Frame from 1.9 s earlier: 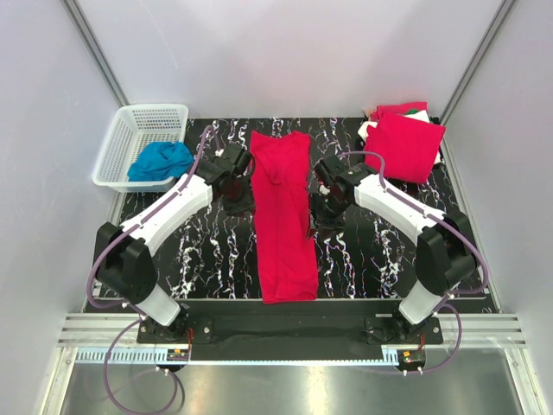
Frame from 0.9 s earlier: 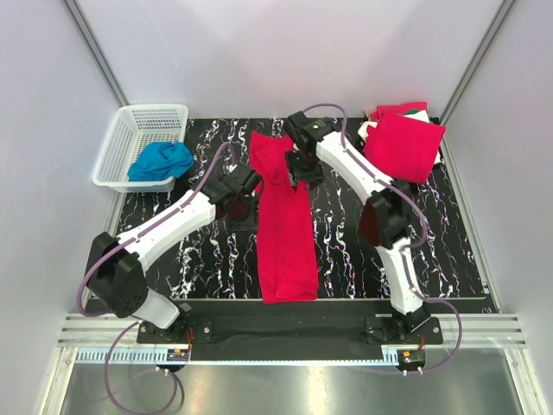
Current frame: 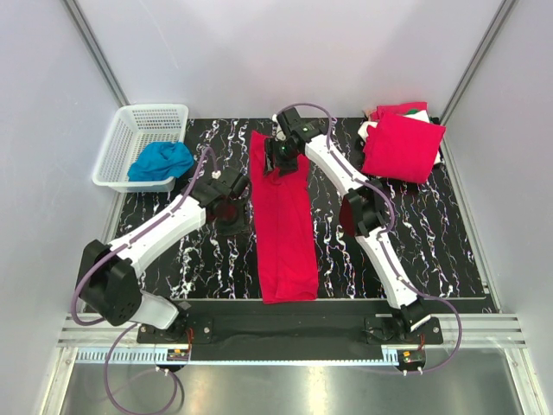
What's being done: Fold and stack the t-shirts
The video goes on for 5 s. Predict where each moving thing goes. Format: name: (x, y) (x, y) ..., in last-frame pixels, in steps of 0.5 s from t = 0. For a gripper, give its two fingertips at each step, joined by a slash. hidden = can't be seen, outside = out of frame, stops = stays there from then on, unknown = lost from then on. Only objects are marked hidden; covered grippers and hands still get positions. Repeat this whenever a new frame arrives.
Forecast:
robot's left gripper: (235, 237)/(246, 235) (233, 240)/(245, 238) (231, 244)/(243, 242) (232, 244)/(243, 242) (231, 247)/(242, 245) (230, 248)/(242, 246) (241, 202)/(252, 199) (264, 167)/(273, 164) (267, 166)/(276, 162) (274, 167)/(282, 163) (286, 168)/(290, 167)
robot's right gripper: (265, 176)/(279, 176) (266, 175)/(278, 175) (272, 177)/(273, 177) (264, 190)/(265, 190) (264, 184)/(269, 183) (271, 158)/(281, 157) (289, 189)/(301, 188) (302, 225)/(314, 225) (304, 250)/(316, 250) (301, 264)/(306, 264) (301, 269)/(301, 269)

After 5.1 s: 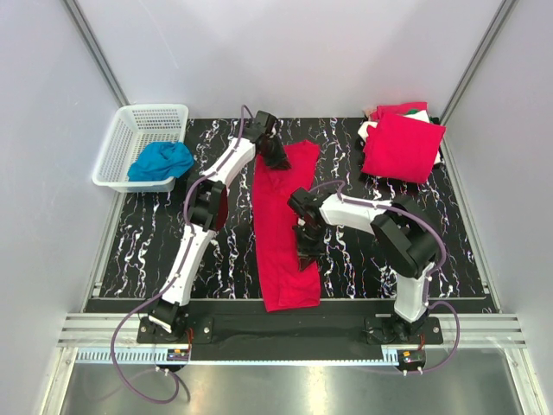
red t-shirt: (285, 225) (285, 225) (285, 225) (286, 225) (287, 224) (287, 224) (288, 222) (289, 218) (289, 212) stops
robot's left gripper: (287, 168)/(289, 167) (284, 160)/(285, 160) (282, 165)/(285, 163) (273, 185)/(279, 184) (255, 232)/(263, 233) (259, 245)/(266, 246) (264, 250)/(267, 251) (266, 251)/(266, 251) (269, 238)/(269, 238) (264, 232)/(269, 232) (256, 239)/(261, 240)
robot's right gripper: (301, 269)/(301, 269) (299, 269)/(299, 269) (296, 239)/(300, 239) (293, 173)/(298, 173) (291, 167)/(297, 167) (297, 173)/(304, 173) (301, 178)/(304, 178) (301, 172)/(301, 172) (307, 163)/(307, 163) (305, 160)/(313, 160) (303, 150)/(311, 151)

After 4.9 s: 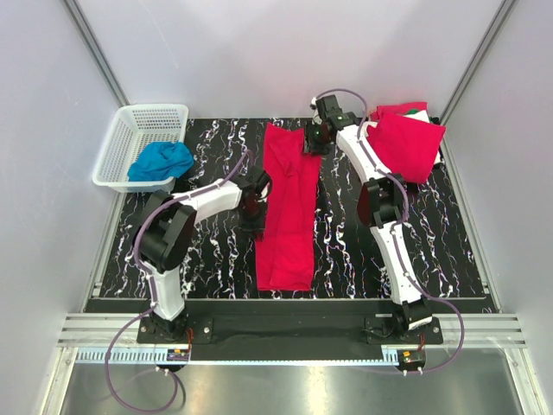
robot's left gripper: (257, 238)/(262, 238) (254, 243)/(259, 243) (252, 245)/(258, 245) (252, 244)/(258, 245) (252, 244)/(257, 245) (252, 245)/(257, 245) (245, 241)/(251, 241) (240, 248)/(248, 248) (239, 256)/(249, 255) (260, 261)/(270, 261) (274, 264)/(284, 266)
robot's right gripper: (303, 155)/(312, 156) (297, 147)/(305, 147) (287, 160)/(295, 161) (286, 165)/(294, 166) (281, 168)/(285, 169) (270, 174)/(276, 174) (278, 168)/(286, 168) (292, 216)/(303, 217) (313, 252)/(324, 254) (302, 258)/(314, 260) (307, 183)/(318, 185)

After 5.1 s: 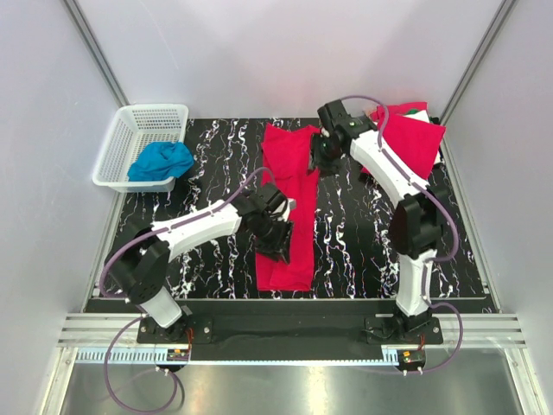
robot's left gripper: (279, 261)/(289, 262) (286, 261)/(295, 264) (281, 270)/(286, 272) (281, 276)/(282, 277) (281, 278)/(281, 278) (280, 279)/(285, 281) (262, 253)/(272, 255) (237, 266)/(248, 267) (244, 274)/(254, 274) (249, 282)/(259, 281) (249, 282)/(259, 281)
robot's right gripper: (308, 174)/(320, 176) (305, 174)/(315, 175) (305, 174)/(314, 176) (305, 173)/(315, 174) (305, 170)/(317, 171) (305, 164)/(318, 166) (317, 140)/(330, 142) (313, 235)/(327, 238) (317, 268)/(331, 274) (314, 281)/(326, 289) (309, 284)/(321, 292)

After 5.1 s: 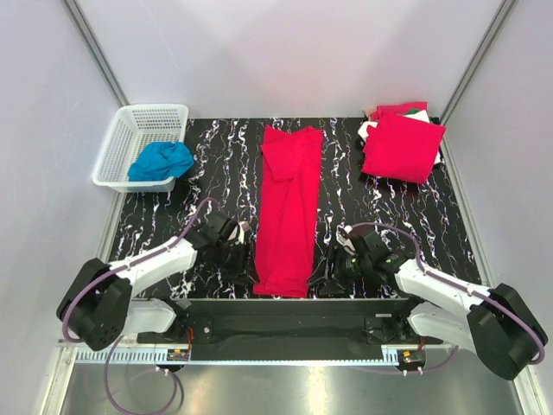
red t-shirt: (288, 211) (288, 211) (288, 211) (288, 211) (288, 211) (288, 211) (288, 211) (288, 210) (288, 208) (288, 203) (289, 193)
robot's left gripper: (248, 283)/(259, 282) (246, 284)/(257, 283) (249, 284)/(259, 283) (250, 284)/(260, 282) (250, 284)/(261, 281) (252, 284)/(262, 281) (257, 283)/(257, 283) (258, 283)/(258, 283) (257, 278)/(257, 278) (259, 266)/(259, 266) (262, 240)/(262, 240)
robot's right gripper: (308, 283)/(319, 291) (301, 282)/(312, 290) (294, 280)/(306, 288) (292, 281)/(303, 289) (298, 287)/(309, 295) (291, 283)/(302, 291) (301, 291)/(301, 291) (299, 290)/(299, 290) (304, 286)/(304, 286) (298, 270)/(298, 270) (309, 246)/(309, 246)

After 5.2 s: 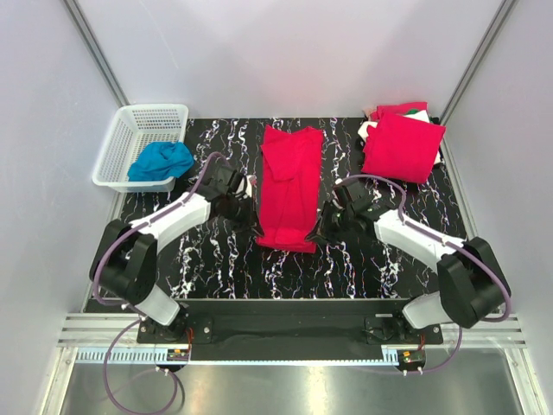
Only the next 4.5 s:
robot's left gripper: (263, 235)/(263, 235) (265, 218)/(265, 218) (268, 206)/(268, 206) (270, 193)/(270, 193) (270, 188)/(270, 188) (269, 191)/(270, 191) (265, 184)/(269, 183) (263, 182)/(267, 180) (268, 207)/(274, 206) (273, 213)/(273, 213)
robot's right gripper: (307, 240)/(307, 240) (306, 220)/(306, 220) (308, 211)/(308, 211) (307, 195)/(307, 195) (306, 187)/(306, 187) (307, 191)/(308, 192) (304, 178)/(311, 182) (309, 176)/(315, 180) (312, 178)/(319, 181) (305, 213)/(305, 213)

